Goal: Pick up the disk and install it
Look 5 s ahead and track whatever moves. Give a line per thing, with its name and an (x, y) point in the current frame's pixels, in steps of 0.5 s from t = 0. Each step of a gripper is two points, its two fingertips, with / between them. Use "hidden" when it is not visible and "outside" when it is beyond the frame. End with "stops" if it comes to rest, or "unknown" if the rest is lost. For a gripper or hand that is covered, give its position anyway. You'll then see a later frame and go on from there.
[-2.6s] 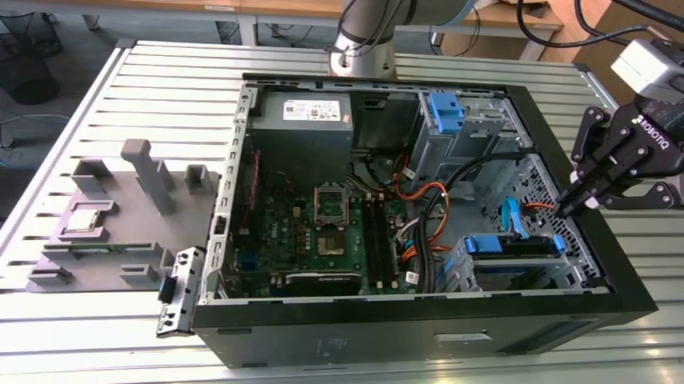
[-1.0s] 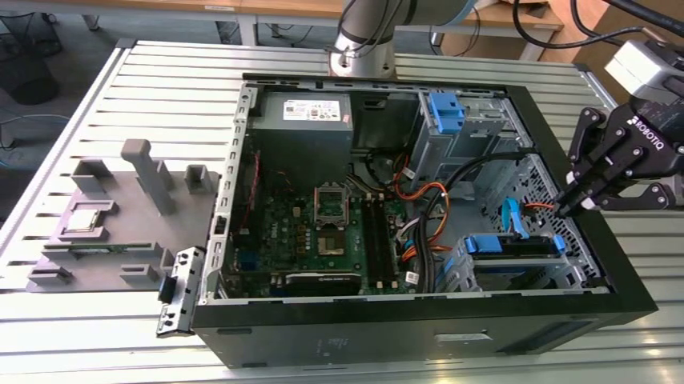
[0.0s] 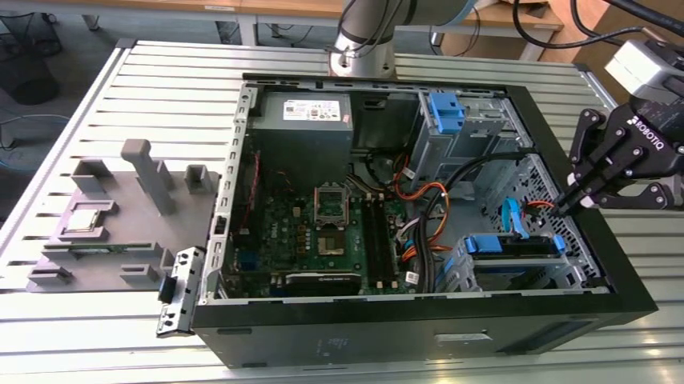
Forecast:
gripper: (570, 203)/(574, 208) (570, 203)/(574, 208) (571, 202)/(575, 207) (573, 200)/(577, 205) (571, 200)/(574, 205) (565, 201)/(569, 207) (561, 204)/(564, 209) (562, 207)/(565, 213) (561, 211)/(565, 217) (559, 214)/(562, 220) (555, 216)/(559, 221)

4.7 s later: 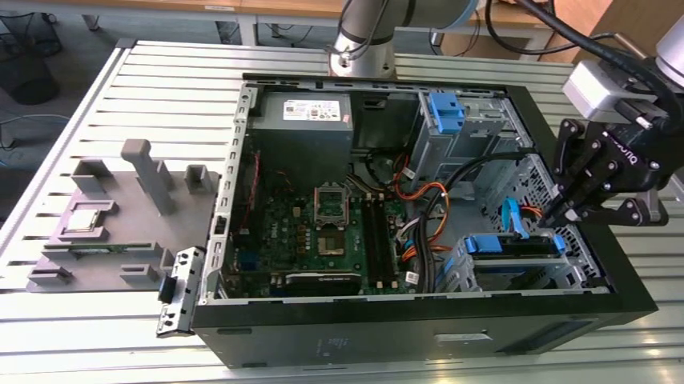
gripper: (558, 215)/(561, 220) (554, 216)/(558, 222) (555, 218)/(558, 223) (552, 219)/(556, 225) (548, 220)/(551, 226) (548, 221)/(551, 227) (548, 223)/(551, 228) (548, 225)/(551, 230) stops

